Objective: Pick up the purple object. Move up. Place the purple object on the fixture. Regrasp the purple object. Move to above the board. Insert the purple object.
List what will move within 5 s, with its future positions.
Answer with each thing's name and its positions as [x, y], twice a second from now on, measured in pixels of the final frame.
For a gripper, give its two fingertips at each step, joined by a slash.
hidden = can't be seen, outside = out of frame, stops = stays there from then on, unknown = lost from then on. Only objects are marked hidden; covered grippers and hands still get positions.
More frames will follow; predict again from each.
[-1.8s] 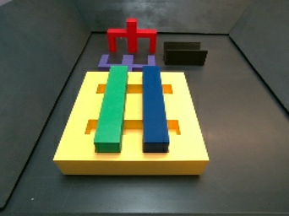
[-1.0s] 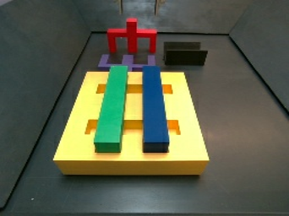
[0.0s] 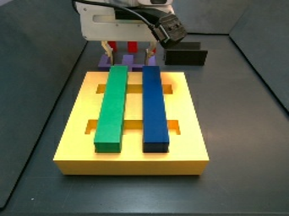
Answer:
purple three-pronged block: [127, 66] [127, 66] [127, 66] [125, 66] [125, 65] [125, 59] [127, 51] [139, 43] [157, 34] [171, 28] [179, 26]
robot gripper: [112, 66]/[147, 67] [112, 71]/[146, 72] [115, 75]/[139, 76] [118, 76]/[132, 76] [118, 75]/[132, 76] [117, 69]/[132, 70] [118, 62]/[134, 63] [130, 50]/[147, 51] [148, 36]/[165, 36] [163, 26]/[180, 26] [173, 22]/[189, 22]

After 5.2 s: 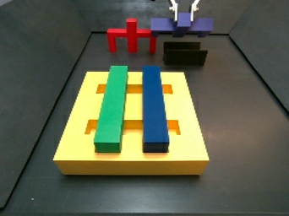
purple three-pronged block: [182, 26] [187, 37] [190, 45] stops
robot gripper: [176, 22]/[192, 21] [182, 33]/[197, 32] [181, 40]/[205, 40] [179, 35]/[211, 35] [183, 29]/[214, 29] [185, 27]/[218, 28] [186, 28]/[218, 28] [183, 33]/[215, 32] [180, 40]/[211, 39] [180, 43]/[206, 43] [182, 44]/[202, 44]

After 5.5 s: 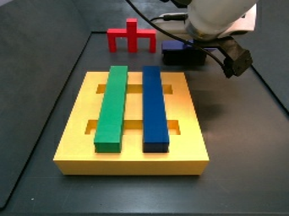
purple three-pronged block: [189, 47] [187, 46] [188, 40] [192, 20] hidden hidden hidden [143, 0] [136, 1] [140, 36] [144, 66]
robot gripper: [184, 45]/[198, 45] [183, 44]/[196, 44] [183, 38]/[197, 38] [187, 18]/[202, 18] outside outside outside outside outside outside [129, 49]/[162, 50]

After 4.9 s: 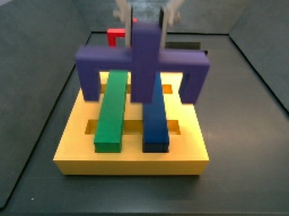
purple three-pronged block: [143, 64] [146, 73] [148, 81] [143, 83] [137, 85] [132, 87] [133, 88] [135, 88] [129, 87] [129, 93] [129, 101]
robot gripper: [129, 47]/[162, 48] [130, 57]/[163, 58] [132, 67]/[165, 67] [126, 69]/[158, 70] [121, 72]/[152, 72] [116, 75]/[146, 74] [117, 76]/[147, 75] [119, 76]/[150, 75] [112, 75]/[143, 74] [113, 82]/[142, 81] [113, 91]/[142, 89]

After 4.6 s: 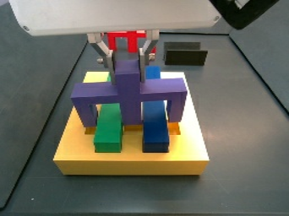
purple three-pronged block: [130, 95] [129, 102] [129, 105] [131, 105] [133, 106] [134, 106] [132, 106] [129, 106] [130, 106] [131, 106] [131, 108]
robot gripper: [114, 84]/[143, 83] [114, 92]/[142, 90] [115, 95]/[143, 93] [117, 95]/[145, 94] [118, 95]/[147, 94] [120, 95]/[147, 94] [118, 95]/[145, 94] [114, 95]/[143, 94] [115, 96]/[144, 95] [116, 96]/[145, 95] [116, 99]/[144, 98]

